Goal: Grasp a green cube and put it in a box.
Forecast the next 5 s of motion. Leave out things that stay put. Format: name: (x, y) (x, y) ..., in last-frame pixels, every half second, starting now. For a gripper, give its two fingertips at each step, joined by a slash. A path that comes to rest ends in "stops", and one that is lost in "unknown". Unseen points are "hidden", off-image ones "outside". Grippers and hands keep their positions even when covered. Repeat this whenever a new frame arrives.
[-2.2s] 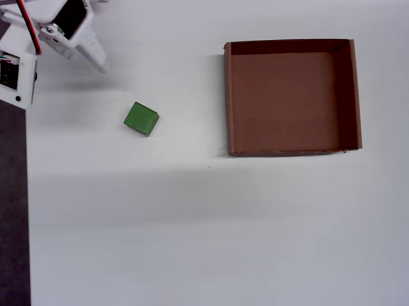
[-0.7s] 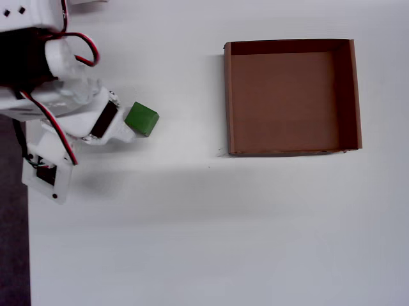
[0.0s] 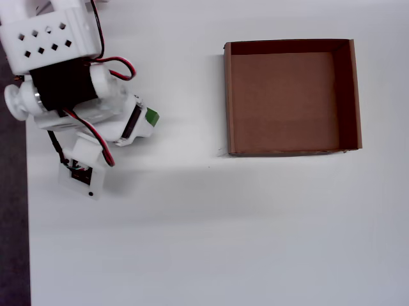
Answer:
green cube: (141, 119) (141, 119) hidden hidden hidden hidden hidden (154, 107) (179, 102) (217, 93) (251, 70)
white robot gripper: (152, 133)/(119, 120) (156, 132)/(119, 118) (162, 129)/(125, 116) (162, 129)/(125, 116) (160, 128)/(127, 116) (160, 125)/(131, 114) (166, 118)/(135, 109) (174, 111)/(141, 103) (199, 105)/(164, 99) (237, 94)/(201, 92) (269, 68)/(233, 72)

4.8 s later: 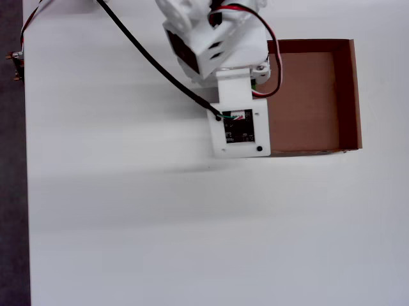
green cube: (240, 76) (259, 66) (252, 76) hidden hidden hidden hidden (251, 76) stops
white robot gripper: (259, 75)/(223, 77) (277, 63)/(242, 69) (269, 74)/(237, 80) (270, 73)/(236, 79) (271, 73)/(236, 79) (271, 72)/(235, 78) (268, 72)/(230, 76) (246, 75)/(204, 73) (187, 69)/(153, 61) (139, 73)/(117, 67) (92, 77)/(81, 72)

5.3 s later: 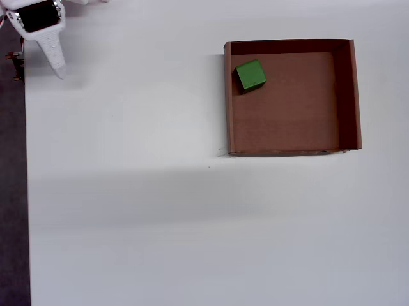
white robot gripper: (63, 79)/(59, 76) (56, 82)/(52, 79) (55, 84)/(51, 80) (59, 84)/(55, 80) (62, 84)/(59, 80) stops

